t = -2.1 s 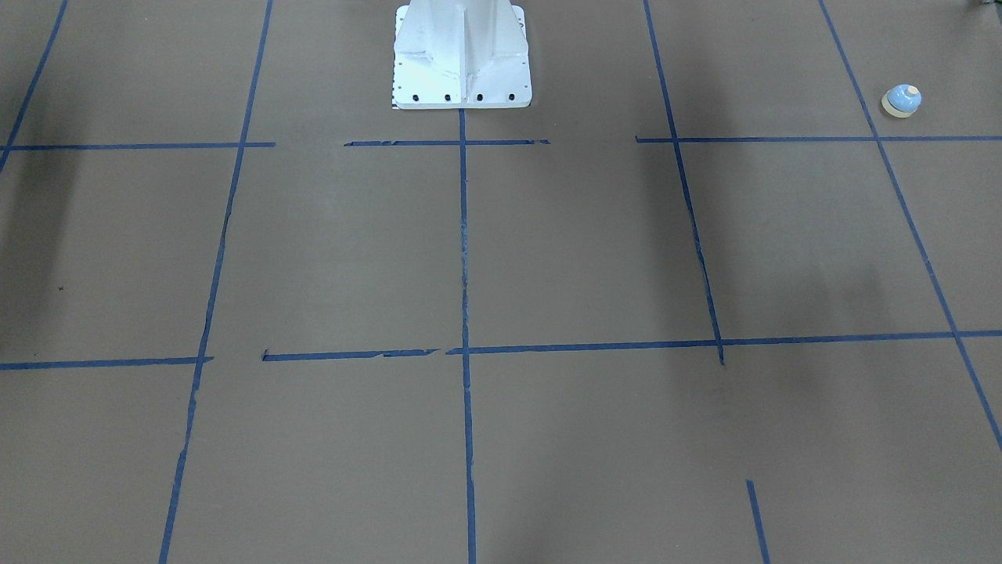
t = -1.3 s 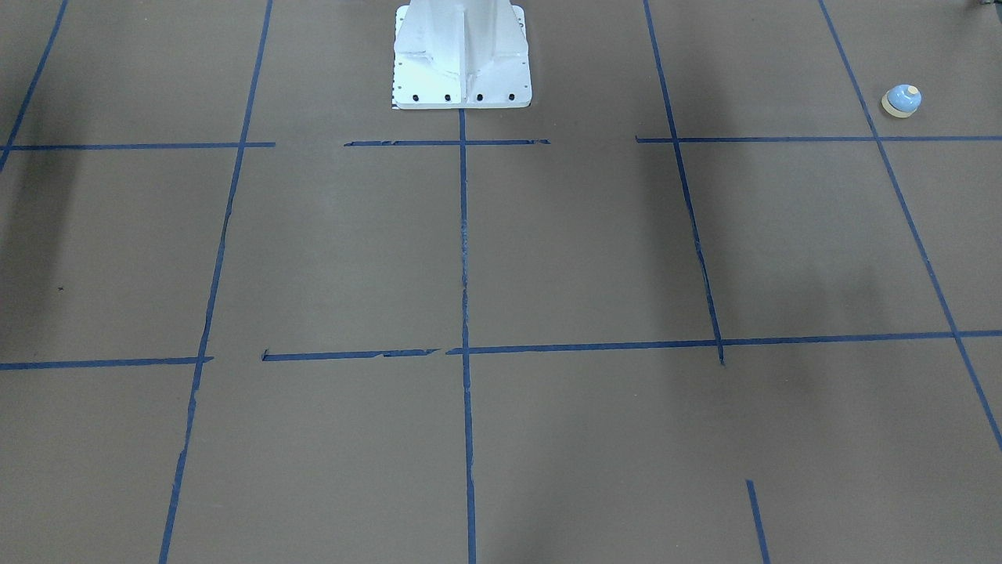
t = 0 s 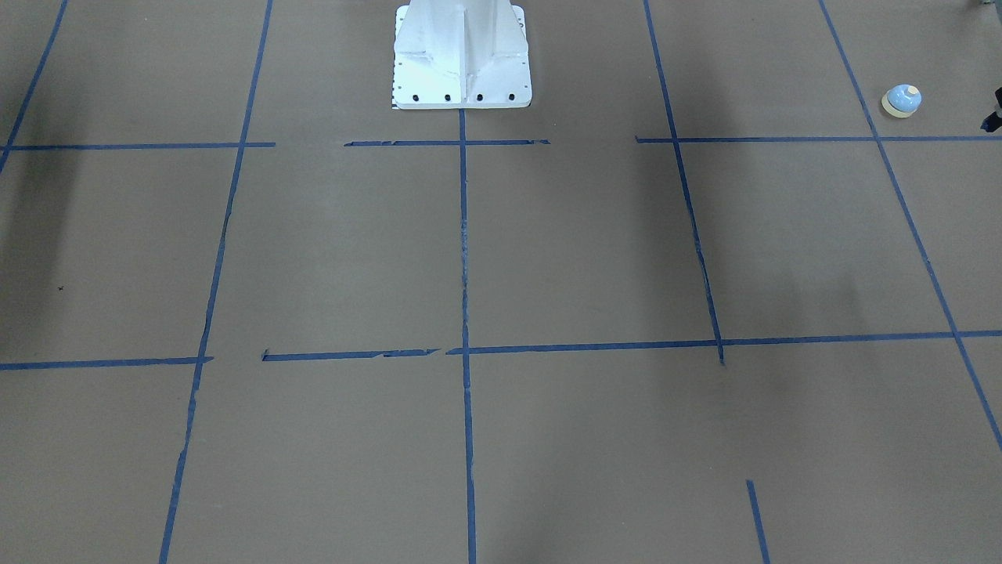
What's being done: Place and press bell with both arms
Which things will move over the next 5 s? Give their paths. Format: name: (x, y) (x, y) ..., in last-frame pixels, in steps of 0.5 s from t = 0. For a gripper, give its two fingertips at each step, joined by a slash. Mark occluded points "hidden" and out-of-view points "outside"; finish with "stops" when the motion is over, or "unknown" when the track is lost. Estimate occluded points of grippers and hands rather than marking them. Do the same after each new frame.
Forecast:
blue and white bell: (902, 100) (902, 100) (902, 100) (902, 100) (902, 100) (902, 100) (902, 100) (902, 100) (902, 100) (900, 101) (875, 107)
robot's left gripper: outside/(989, 129) (995, 141)/(942, 132) (975, 126)/(922, 120) (956, 133)/(907, 130) (939, 109)/(893, 105) (932, 101)/(887, 96) (928, 98)/(883, 92) (927, 99)/(883, 93) (926, 102)/(882, 95) (925, 104)/(881, 98) (916, 104)/(884, 99)

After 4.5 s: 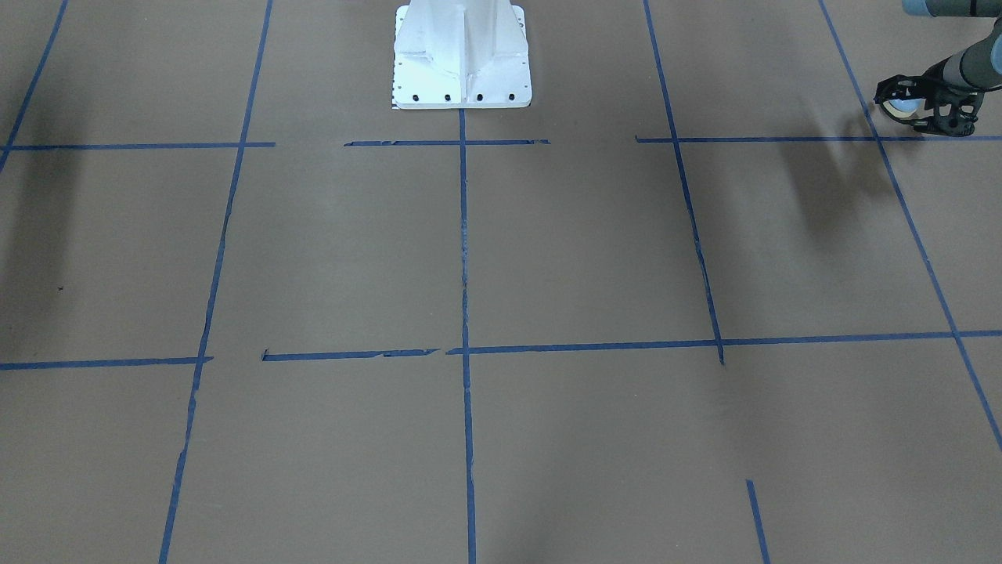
blue and white bell: (902, 100) (877, 106) (851, 113) (819, 124) (759, 157) (675, 192) (571, 228) (468, 263) hidden hidden hidden
robot's left gripper: (925, 104)/(881, 98) (917, 104)/(884, 99) (885, 112)/(856, 104) (828, 129)/(799, 119) (774, 158)/(744, 150) (685, 192)/(651, 186) (562, 227)/(525, 226) (489, 259)/(451, 262) (481, 276)/(443, 281) (483, 284)/(446, 289) (489, 285)/(434, 291)

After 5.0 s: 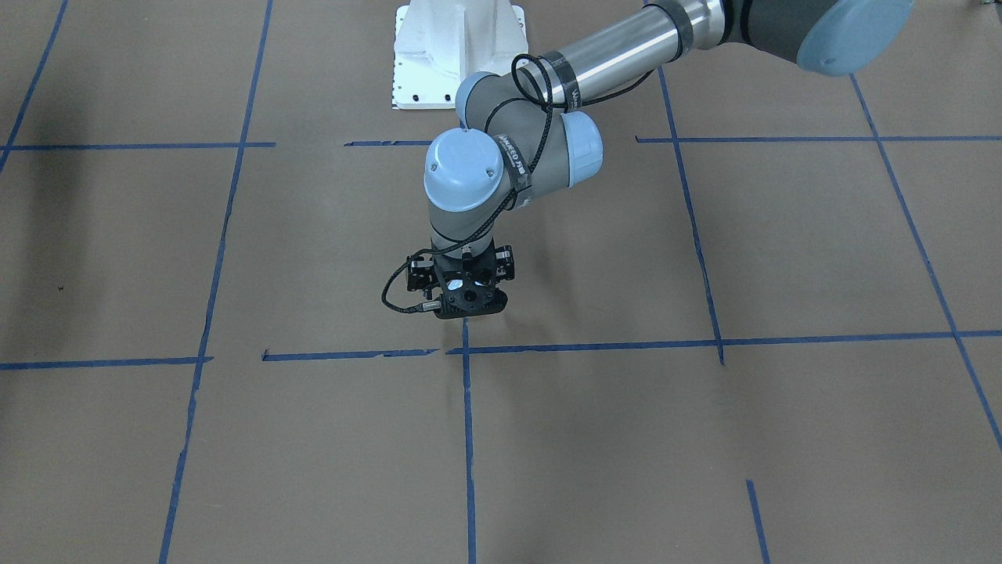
robot's left gripper: (488, 285)/(433, 291) (519, 272)/(460, 274) (616, 247)/(557, 244) (718, 223)/(660, 216) (762, 208)/(704, 201) (768, 204)/(710, 197) (767, 201)/(709, 194) (767, 200)/(708, 194) (767, 200)/(708, 193) (767, 200)/(708, 193) (775, 199)/(717, 193)
robot's right gripper: outside outside (85, 238)/(25, 253) (297, 248)/(243, 252) (432, 249)/(415, 248) (469, 259)/(469, 259) (467, 276)/(467, 276) (473, 288)/(473, 288) (470, 291)/(470, 291) (462, 289)/(462, 289) (344, 270)/(343, 269)

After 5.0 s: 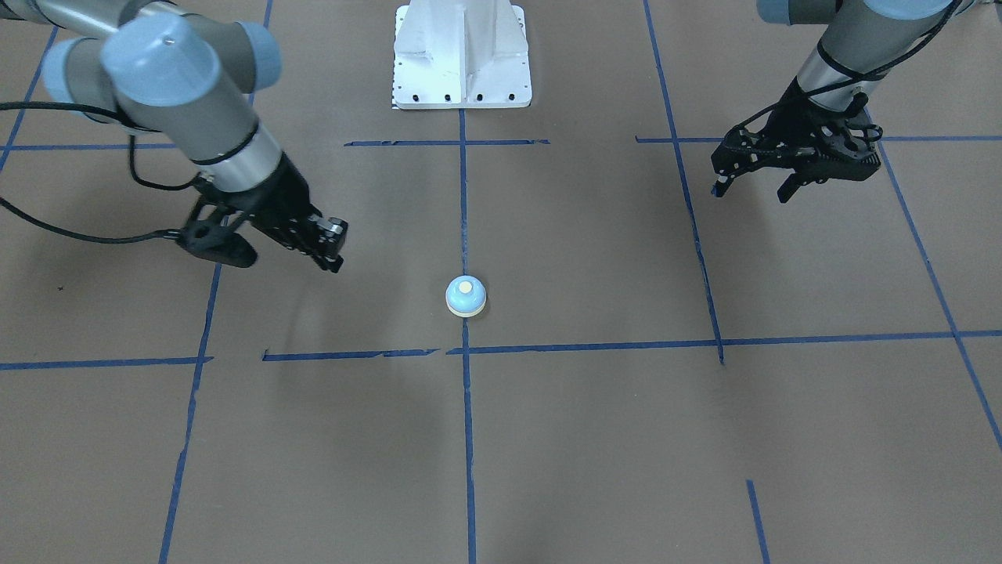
robot's left gripper: (776, 199)/(718, 193) (822, 199)/(762, 192) (921, 188)/(856, 177) outside/(947, 148) outside/(976, 138) outside outside stops
robot's right gripper: (337, 268)/(334, 268) (165, 240)/(120, 238) (1, 210)/outside outside outside outside outside stops

